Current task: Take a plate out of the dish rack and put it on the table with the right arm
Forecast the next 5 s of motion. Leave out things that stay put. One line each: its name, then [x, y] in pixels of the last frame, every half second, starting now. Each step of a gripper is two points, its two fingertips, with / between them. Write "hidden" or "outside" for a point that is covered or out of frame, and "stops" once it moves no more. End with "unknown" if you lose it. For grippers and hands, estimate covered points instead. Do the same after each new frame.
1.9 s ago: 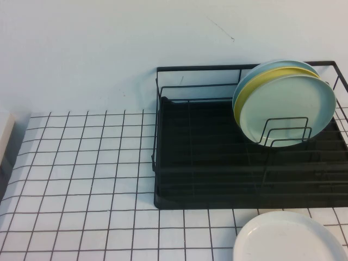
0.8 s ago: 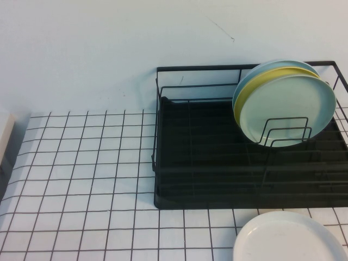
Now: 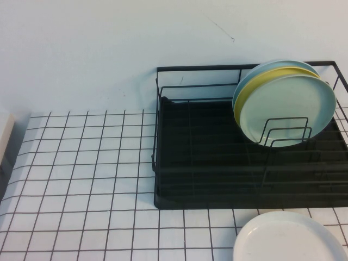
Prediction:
pale green plate: [288, 111] [288, 111] [288, 111] [288, 111] [288, 111] [288, 111] [288, 111] [288, 111] [287, 110] [285, 97] [289, 78]
right gripper: outside outside outside outside outside outside outside [310, 101]/[321, 97] [309, 95]/[314, 95] [319, 76]/[321, 78] [337, 58]/[340, 61]

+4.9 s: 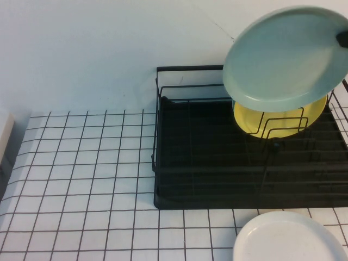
pale green plate: [288, 59] [292, 154] [295, 234] [293, 251] stops
right gripper: [336, 37]/[339, 40] [341, 141]/[343, 144] [343, 225]/[346, 230] [336, 230]/[342, 241] outside outside outside outside outside outside outside

